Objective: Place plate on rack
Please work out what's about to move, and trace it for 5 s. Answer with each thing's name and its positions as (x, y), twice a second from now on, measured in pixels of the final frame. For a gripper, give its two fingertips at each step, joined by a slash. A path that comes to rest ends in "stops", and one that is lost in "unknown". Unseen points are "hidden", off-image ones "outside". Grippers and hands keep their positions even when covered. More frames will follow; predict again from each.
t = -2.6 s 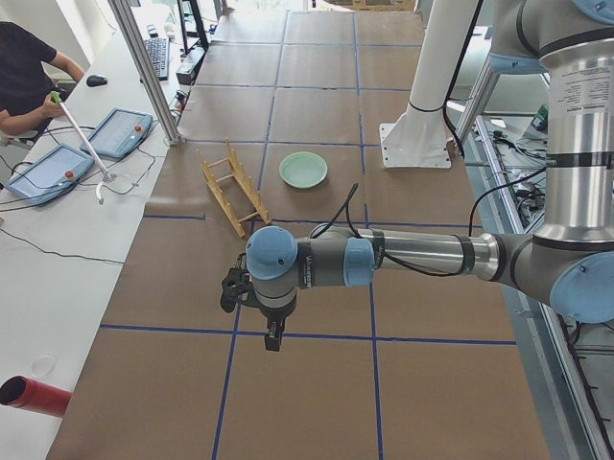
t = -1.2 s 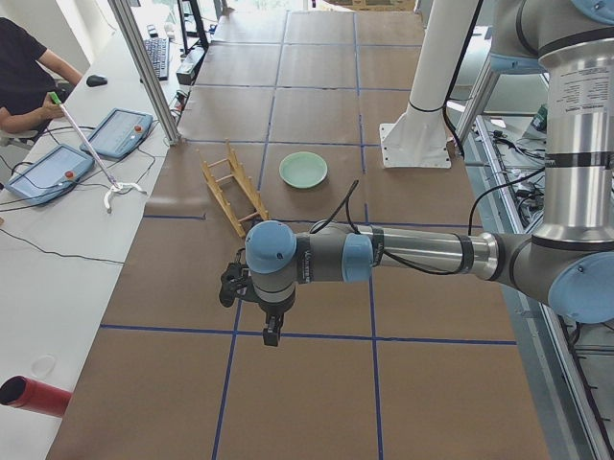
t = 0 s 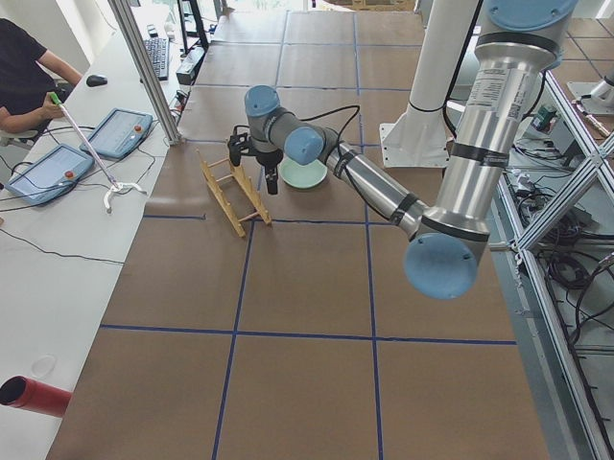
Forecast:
light green plate: (303, 170) (303, 170) (303, 170) (303, 170) (303, 170) (303, 170) (288, 157) (261, 137) (234, 118) (201, 111) (196, 115)
robot gripper: (272, 195)/(273, 190) (284, 183)/(285, 178) (296, 172)/(297, 167) (307, 161)/(308, 156) (305, 160)/(305, 156) (302, 159)/(302, 156) (286, 144)/(286, 141) (260, 117)/(260, 114) (234, 94)/(234, 91) (206, 92)/(205, 88) (201, 97)/(200, 94)

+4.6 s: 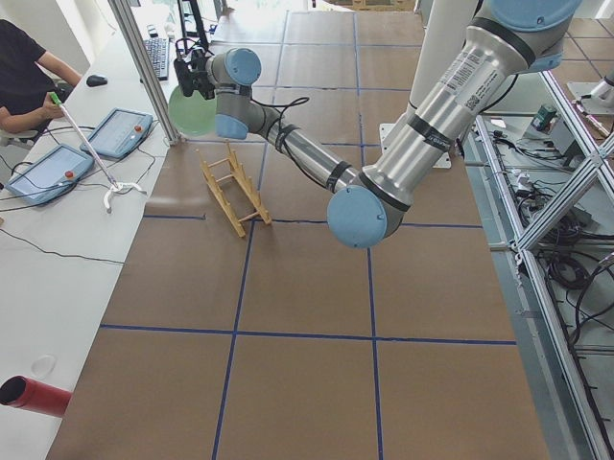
light green plate: (194, 109) (196, 117) (199, 124) (202, 132) (206, 139) (211, 146) (214, 152) stops
robot gripper: (201, 91)/(200, 87) (201, 99)/(200, 95) (201, 107)/(200, 103) (204, 115)/(203, 112) (207, 123)/(206, 119) (210, 129)/(209, 125) (213, 135)/(212, 131) (216, 139)/(215, 133) (218, 141)/(216, 132) (216, 146)/(214, 137) (213, 152)/(211, 143)

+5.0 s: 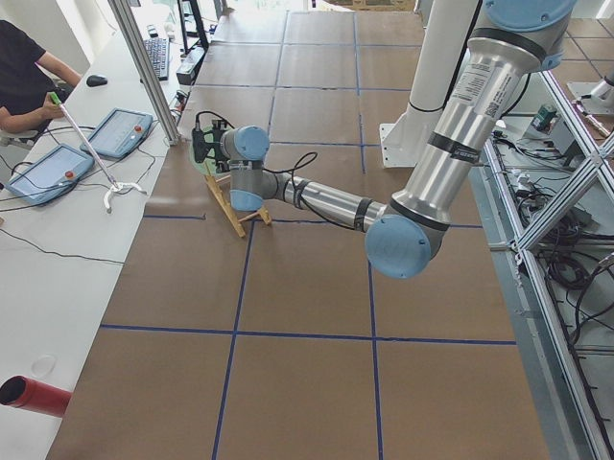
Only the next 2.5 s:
robot gripper: (213, 152)/(211, 143) (218, 209)/(218, 200) (223, 265)/(225, 257) (229, 308)/(231, 301) (236, 318)/(239, 311) (241, 324)/(244, 317)

